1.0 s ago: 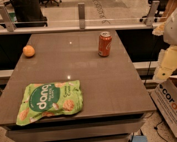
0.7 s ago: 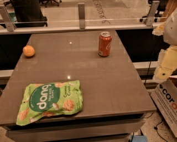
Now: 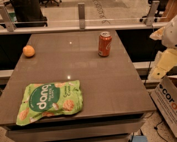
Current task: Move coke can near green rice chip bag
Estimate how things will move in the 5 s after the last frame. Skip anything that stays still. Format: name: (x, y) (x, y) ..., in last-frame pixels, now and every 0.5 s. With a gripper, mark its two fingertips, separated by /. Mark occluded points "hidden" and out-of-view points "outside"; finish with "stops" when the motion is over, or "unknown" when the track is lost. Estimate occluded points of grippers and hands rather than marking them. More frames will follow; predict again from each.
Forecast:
red coke can: (105, 44) (105, 44) (105, 44) (105, 44) (105, 44) (105, 44) (104, 45) (102, 46) (100, 47) (95, 54) (90, 62)
robot gripper: (151, 80)/(150, 37) (139, 73)/(143, 35) (127, 65)/(136, 33) (119, 61)/(129, 35) (110, 59)/(121, 37) (104, 56)/(113, 38) (97, 50)/(105, 40) (96, 49)/(103, 39) (93, 50)/(101, 41) (89, 58)/(95, 46) (84, 69)/(90, 53)

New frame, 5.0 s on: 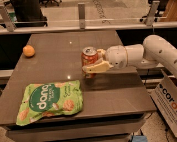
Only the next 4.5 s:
red coke can: (90, 62) (87, 71) (85, 81) (86, 83) (87, 83) stops
robot gripper: (84, 69)/(90, 53) (81, 78)/(87, 61) (80, 88)/(85, 70) (80, 90)/(86, 71) (81, 91)/(87, 72) (82, 92)/(88, 73) (90, 99)/(88, 69) (101, 102)/(91, 63) (113, 94)/(104, 57) (125, 88)/(120, 53)

